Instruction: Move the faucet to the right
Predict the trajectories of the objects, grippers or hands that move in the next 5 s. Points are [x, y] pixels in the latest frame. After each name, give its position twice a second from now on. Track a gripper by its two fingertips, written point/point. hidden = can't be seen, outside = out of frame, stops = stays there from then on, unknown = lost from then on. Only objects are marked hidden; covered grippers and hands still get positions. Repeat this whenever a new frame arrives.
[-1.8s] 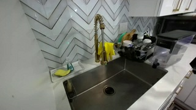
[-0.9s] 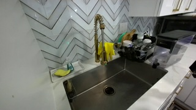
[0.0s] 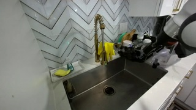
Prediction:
gold spring-neck faucet: [101, 40] [101, 40] [101, 40] [101, 40] [101, 40] [101, 40] [101, 40] [101, 41] [103, 41] [105, 41] [109, 40]
gripper: [156, 52]/[144, 56] [143, 51]/[134, 55] [141, 52]/[132, 56] [127, 55]/[121, 59] [118, 54]/[113, 59] [110, 54]/[106, 58] [105, 53]/[102, 57] [102, 55]/[100, 57] [103, 56]/[101, 58] [111, 56]/[109, 57] [119, 55]/[117, 57]

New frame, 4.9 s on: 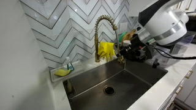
gripper: [119, 55]/[117, 57] [127, 55]/[124, 57] [129, 54]/[127, 55] [128, 55]/[125, 56] [124, 57]/[122, 58] [122, 58]/[119, 59] [119, 58]/[117, 59] [118, 56]/[116, 58] [118, 55]/[116, 56] [118, 53]/[116, 55] [118, 52]/[116, 54]

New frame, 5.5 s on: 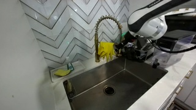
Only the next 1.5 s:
gripper: [120, 48]/[116, 51] [125, 47]/[118, 49] [143, 42]/[133, 44] [153, 35]/[140, 37]

